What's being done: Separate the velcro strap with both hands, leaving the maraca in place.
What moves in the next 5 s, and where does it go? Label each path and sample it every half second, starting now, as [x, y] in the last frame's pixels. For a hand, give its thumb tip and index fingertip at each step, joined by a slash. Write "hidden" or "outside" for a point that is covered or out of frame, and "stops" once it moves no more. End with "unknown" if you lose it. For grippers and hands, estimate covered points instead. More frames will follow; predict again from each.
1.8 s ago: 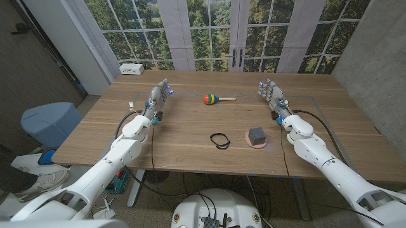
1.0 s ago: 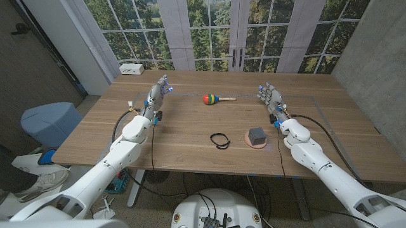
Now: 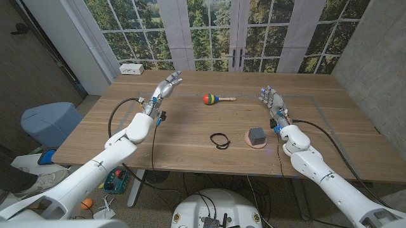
left robot hand: [182, 80]/[180, 72] [191, 83]/[190, 74] [199, 87]/[200, 75] [206, 94]/[208, 82] [212, 101]/[216, 88] [216, 110]/[222, 95] [215, 119]/[226, 100] [214, 126]/[228, 104] [213, 129]/[227, 110] [211, 131]/[226, 116] [210, 132]/[224, 122]
right robot hand: [268, 86]/[262, 89] [270, 86]/[264, 90] [271, 87]/[265, 90] [273, 89]/[267, 92] [275, 91]/[269, 93] [278, 94]/[271, 95] [281, 97]/[274, 98] [284, 98]/[277, 100] [285, 99]/[278, 101] stops

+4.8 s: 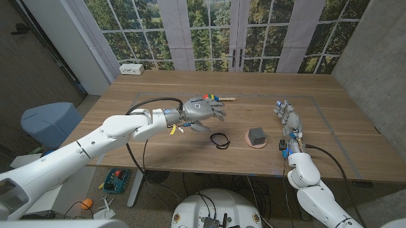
left robot hand: [210, 130]/[224, 120] [211, 133]/[224, 124] [212, 136]/[224, 128] [211, 138]/[223, 131] [211, 140]/[222, 133] [210, 141]/[221, 136] [210, 142]/[220, 138] [211, 142]/[219, 139] [213, 141]/[218, 140] stops
right robot hand: [285, 101]/[278, 103] [287, 102]/[279, 103] [289, 103]/[281, 104] [290, 104]/[281, 105] stops

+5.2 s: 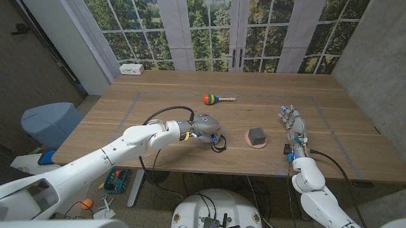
black velcro strap: [219, 144] [219, 139] [221, 130] [221, 121] [221, 114] [223, 110] [225, 105] [227, 102] [229, 100] [230, 99] [232, 98]
left robot hand: [214, 141]/[218, 141] [214, 137]/[216, 137] [215, 130]/[217, 128] [214, 122]/[217, 121] [215, 115]/[217, 113] [217, 111]/[218, 109] [219, 109]/[221, 106] [221, 106]/[223, 103] [224, 106]/[226, 102] [227, 106]/[228, 102] [229, 106]/[231, 101]
right robot hand: [292, 106]/[283, 107] [290, 105]/[282, 105] [286, 103]/[281, 105] [283, 102]/[279, 103] [278, 100]/[276, 101] [274, 98]/[272, 98] [271, 96]/[268, 96] [268, 98]/[266, 96] [264, 99]/[263, 96] [260, 101]/[260, 96] [255, 102]/[256, 96]

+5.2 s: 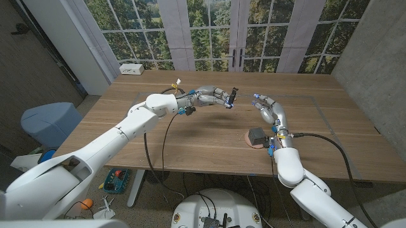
black velcro strap: [232, 98] [235, 98] [238, 98] [240, 100] [242, 102] [243, 102] [245, 103] [247, 102] [250, 100] [255, 106] [255, 106]
left robot hand: [230, 106]/[232, 101] [233, 108]/[234, 103] [236, 109]/[237, 104] [238, 110]/[239, 106] [240, 112]/[241, 108] [241, 113]/[243, 109] [244, 114]/[245, 110] [245, 112]/[246, 108] [245, 108]/[247, 104] stops
right robot hand: [253, 103]/[255, 95] [249, 101]/[251, 94] [245, 101]/[248, 93] [245, 101]/[245, 94] [244, 101]/[242, 95] [246, 100]/[243, 95] [249, 99]/[247, 94] [254, 98]/[251, 94] [259, 98]/[256, 94] [265, 98]/[260, 96] [268, 99]/[261, 95]

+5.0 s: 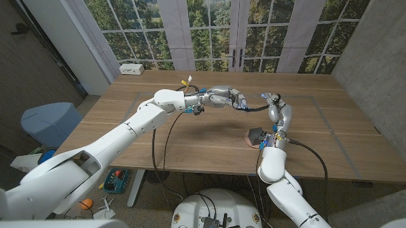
black velcro strap: [255, 106] [256, 106] [264, 118] [267, 119] [264, 116] [259, 114] [258, 112] [258, 109] [253, 111] [251, 115] [247, 115]
left robot hand: [244, 108]/[246, 106] [243, 109]/[245, 106] [240, 109]/[243, 107] [235, 108]/[237, 105] [230, 101]/[232, 97] [225, 93]/[227, 89] [220, 88]/[221, 80] [215, 84]/[215, 72] [211, 81]/[209, 69] stops
right robot hand: [268, 99]/[261, 95] [268, 99]/[262, 94] [267, 97]/[263, 92] [265, 96]/[261, 90] [260, 93]/[257, 88] [255, 89]/[252, 85] [253, 83]/[251, 83] [252, 77]/[252, 83] [242, 76]/[247, 82] [232, 85]/[247, 83] [228, 89]/[246, 80]

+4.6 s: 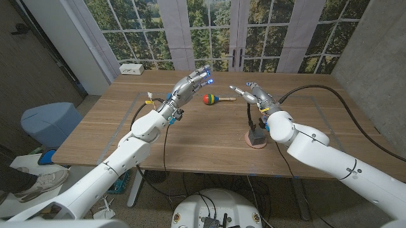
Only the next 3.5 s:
black velcro strap: [251, 115] [247, 115] [243, 115] [238, 116] [228, 122] [215, 129] stops
left robot hand: [212, 81]/[209, 69] [211, 81]/[209, 69] [211, 82]/[208, 70] [210, 82]/[208, 70] [209, 81]/[207, 69] [208, 81]/[206, 69] [206, 80]/[202, 67] [200, 78]/[195, 65]
right robot hand: [230, 87]/[247, 84] [227, 90]/[246, 79] [223, 93]/[244, 75] [220, 96]/[239, 74] [217, 95]/[231, 78] [213, 93]/[223, 85] [225, 80]/[221, 79] [237, 74]/[232, 73]

